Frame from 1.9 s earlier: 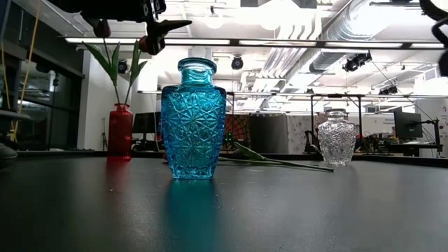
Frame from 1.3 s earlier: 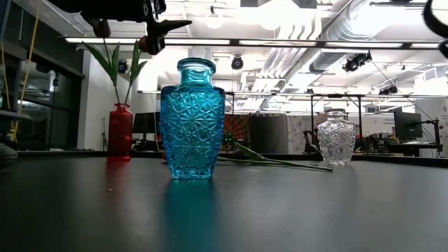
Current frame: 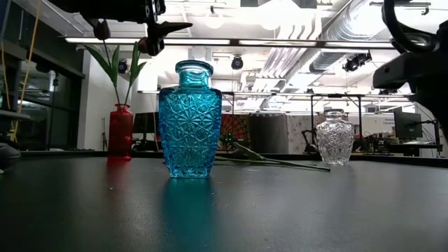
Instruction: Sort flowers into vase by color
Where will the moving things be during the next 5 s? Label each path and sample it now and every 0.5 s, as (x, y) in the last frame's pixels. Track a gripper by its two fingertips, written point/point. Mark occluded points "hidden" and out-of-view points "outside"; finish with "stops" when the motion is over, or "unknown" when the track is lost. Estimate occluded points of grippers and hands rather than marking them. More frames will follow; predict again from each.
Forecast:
red tulip: hidden hidden hidden (386, 115) (266, 34) (221, 37) (177, 40) (148, 44) (144, 51) (141, 60) (139, 67)
left gripper: (193, 24)/(190, 25) (193, 24)/(190, 25) (190, 14)/(188, 15) (188, 1)/(185, 1) outside outside outside outside outside outside outside
right gripper: outside outside outside outside (249, 47)/(252, 50) (209, 45)/(211, 48) (169, 43)/(171, 47) (143, 46)/(145, 49) (137, 55)/(139, 59) (141, 59)/(144, 65) (167, 72)/(172, 81)

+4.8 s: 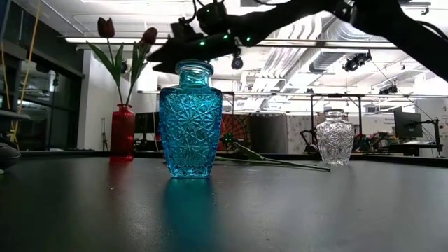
dark tulip: (260, 157) (260, 157) (260, 157) (260, 157) (260, 157) (260, 144) (273, 93) (306, 54) (331, 46) (323, 58) (323, 60)
right gripper: (146, 59)/(152, 69) (197, 93)/(203, 99) (247, 126)/(254, 129) (256, 143)/(265, 145) (253, 155)/(265, 157) (257, 143)/(263, 144) (267, 94)/(270, 96) (299, 55)/(302, 57) (327, 44)/(328, 46) (318, 53)/(319, 56) (319, 53)/(321, 56)

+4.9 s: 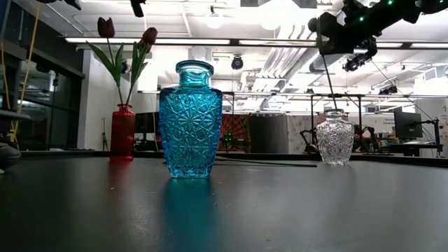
dark tulip: (323, 57) (323, 71) (322, 82) (318, 81) stops
dark tulip: hidden hidden hidden hidden hidden hidden hidden hidden (343, 18) (343, 26) (342, 38)
right gripper: (319, 51)/(321, 54) (319, 61)/(324, 66) (320, 69)/(330, 74) (342, 58)/(351, 73) outside outside outside outside (326, 31)/(330, 34) (328, 36)/(333, 40) (332, 46)/(336, 48)

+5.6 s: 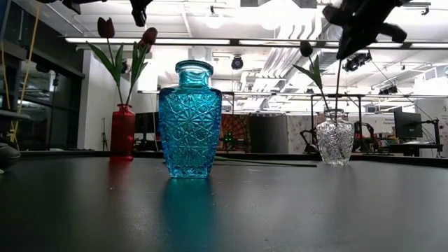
dark tulip: (341, 53) (329, 80) (346, 81) stops
dark tulip: hidden hidden hidden hidden hidden hidden (105, 77) (232, 28) (279, 36) (316, 41) (313, 41)
left gripper: outside outside outside outside outside outside (70, 67)/(67, 67) (229, 8)/(227, 4) (277, 26)/(276, 22) (315, 38)/(313, 34) (312, 35)/(310, 32)
right gripper: (337, 57)/(340, 59) (326, 66)/(344, 73) (326, 36)/(344, 49) (338, 49)/(356, 59) (339, 51)/(356, 60) (339, 51)/(356, 60) (338, 50)/(355, 59) outside outside outside outside

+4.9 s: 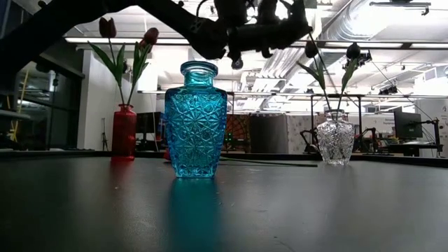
dark tulip: (313, 39) (313, 50) (313, 58) (313, 65) (312, 68) (312, 67) (312, 67) (316, 73) (317, 75) stops
left gripper: (311, 31)/(309, 27) (315, 54)/(314, 50) (311, 57)/(321, 47) (300, 46)/(314, 32) (284, 17)/(293, 4) outside outside outside outside outside outside
right gripper: outside outside outside outside outside (329, 18)/(333, 20) (303, 58)/(307, 60) (305, 56)/(308, 58) (303, 54)/(307, 56) (298, 54)/(302, 57) (294, 55)/(298, 57)

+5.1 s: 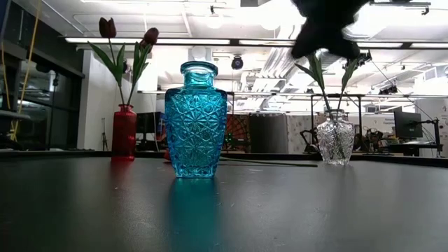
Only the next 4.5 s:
red tulip: (231, 160) (231, 160) (231, 160) (243, 143) (278, 30) (216, 5) (191, 11) (181, 18) (189, 57) (214, 112)
blue glass vase: (196, 120) (196, 120) (196, 120) (196, 120) (196, 120) (196, 120) (196, 120) (196, 120) (221, 126) (272, 137)
right gripper: (293, 55)/(297, 57) (266, 96)/(270, 98) (239, 137)/(243, 138) (236, 143)/(240, 144) outside outside outside (169, 1)/(172, 6) (177, 17)/(180, 27) (215, 31)/(220, 48)

